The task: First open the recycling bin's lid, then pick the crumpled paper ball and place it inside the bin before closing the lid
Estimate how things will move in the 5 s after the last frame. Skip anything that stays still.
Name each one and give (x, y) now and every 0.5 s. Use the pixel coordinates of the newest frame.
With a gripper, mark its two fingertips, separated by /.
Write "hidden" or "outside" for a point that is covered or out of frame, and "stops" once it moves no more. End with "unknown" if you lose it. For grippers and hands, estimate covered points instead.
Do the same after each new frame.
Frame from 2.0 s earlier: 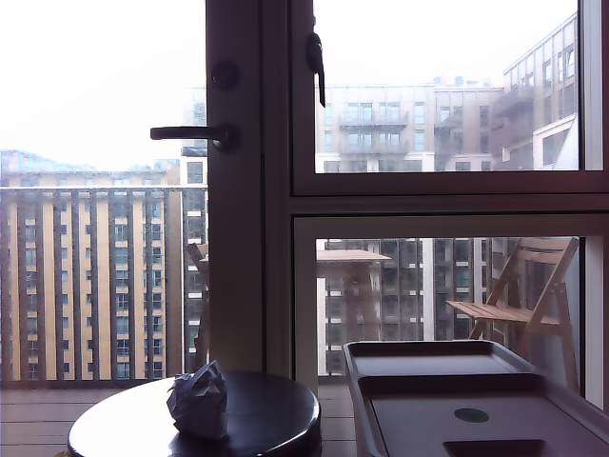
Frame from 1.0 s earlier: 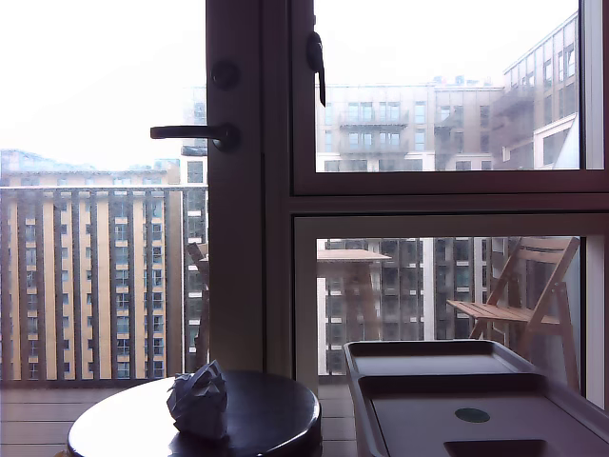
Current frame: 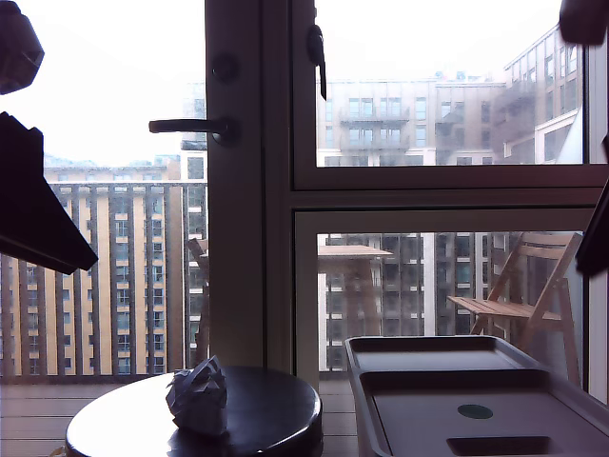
grey recycling bin lid: (480, 416) (480, 416) (480, 416) (480, 416) (480, 416) (480, 416) (477, 415) (482, 403) (482, 347) (478, 310) (477, 309)
left gripper: (70, 273)/(96, 260) (85, 255)/(112, 244) (86, 254)/(113, 243) (86, 254)/(113, 243) (86, 254)/(113, 243) (86, 254)/(113, 243) (86, 254)/(113, 243) (88, 251)/(115, 240) (100, 245)/(126, 236) (125, 269)/(155, 265) (172, 294)/(204, 291)
right gripper: (577, 261)/(584, 275) (549, 346)/(570, 376) (512, 382)/(532, 413) (498, 427)/(517, 454) (499, 429)/(518, 455) (498, 447)/(515, 455) (498, 455)/(506, 455) (507, 436)/(513, 438) (501, 341)/(507, 347) (493, 290)/(499, 296) (490, 289)/(496, 295)

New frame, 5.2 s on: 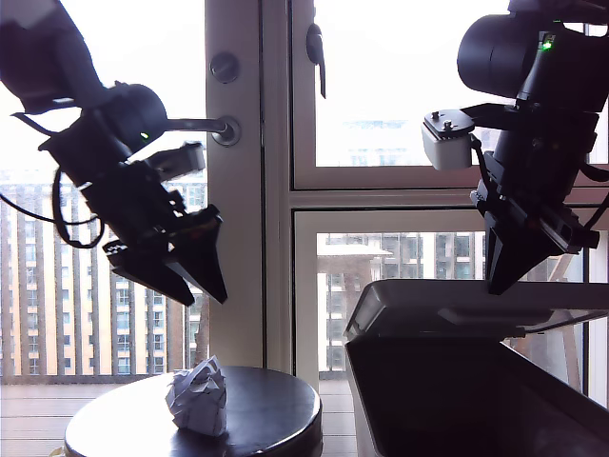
crumpled paper ball: (199, 398) (199, 398) (186, 402) (161, 406) (148, 412) (139, 418) (137, 417) (196, 388) (255, 359) (338, 361) (377, 367)
grey recycling bin lid: (477, 308) (473, 306) (473, 305) (473, 304) (472, 303) (472, 303) (472, 303) (468, 293) (463, 284) (461, 267) (461, 262)
left gripper: (190, 304)/(224, 301) (198, 320)/(238, 321) (182, 375)/(224, 392) (164, 382)/(203, 399) (144, 387)/(180, 405) (121, 397)/(157, 419) (126, 403)/(154, 429) (182, 374)/(215, 387) (238, 345)/(276, 345) (320, 349)/(355, 342) (364, 359)/(391, 345)
right gripper: (489, 288)/(495, 294) (481, 285)/(487, 289) (481, 284)/(487, 289) (479, 283)/(486, 289) (478, 283)/(485, 288) (478, 282)/(483, 288) (478, 282)/(483, 288) (470, 262)/(476, 268) (462, 242)/(468, 248) (457, 207)/(463, 212) (455, 198)/(461, 203)

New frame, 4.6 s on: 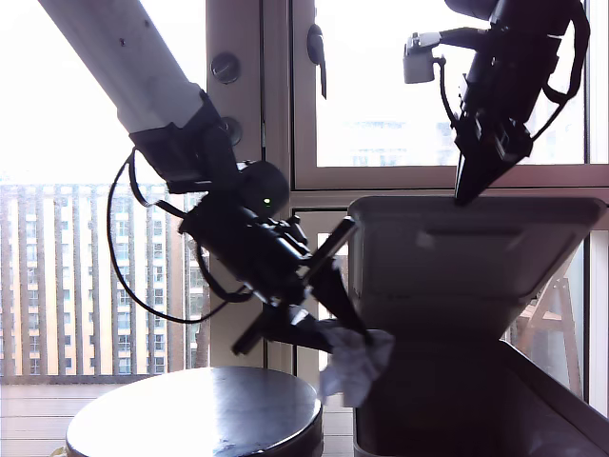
crumpled paper ball: (355, 361) (383, 368) (410, 375) (431, 377) hidden hidden hidden hidden hidden hidden hidden
grey recycling bin lid: (461, 264) (461, 262) (461, 261) (461, 260) (461, 260) (461, 260) (461, 260) (463, 266) (462, 303) (466, 359) (460, 398)
left gripper: (337, 350)/(371, 342) (371, 361)/(397, 346) (404, 372)/(422, 351) (426, 379)/(451, 349) (426, 386)/(461, 340) (444, 392)/(468, 358) (344, 390)/(348, 386) (239, 363)/(246, 360) (234, 367)/(242, 364) (221, 376)/(228, 373) (217, 378)/(226, 376)
right gripper: (456, 200)/(462, 205) (455, 198)/(461, 203) (455, 196)/(461, 201) (455, 195)/(461, 200) (455, 195)/(461, 200) (455, 195)/(461, 200) (455, 195)/(461, 200) (463, 207)/(470, 211) (462, 276)/(468, 281) (460, 350)/(466, 355) (478, 367)/(485, 371)

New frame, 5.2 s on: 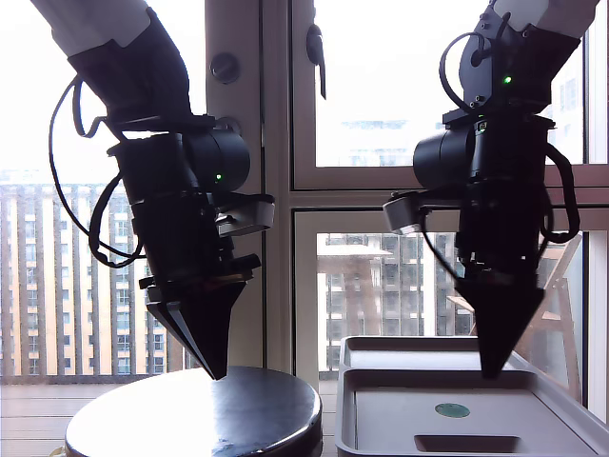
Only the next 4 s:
left gripper: (216, 379)/(225, 377) (215, 337)/(223, 334) (200, 253)/(207, 250) (140, 198)/(145, 195) (71, 195)/(77, 191) outside outside outside outside
right gripper: (485, 374)/(493, 378) (464, 349)/(471, 352) (446, 266)/(453, 270) (521, 201)/(527, 204) outside outside outside outside outside

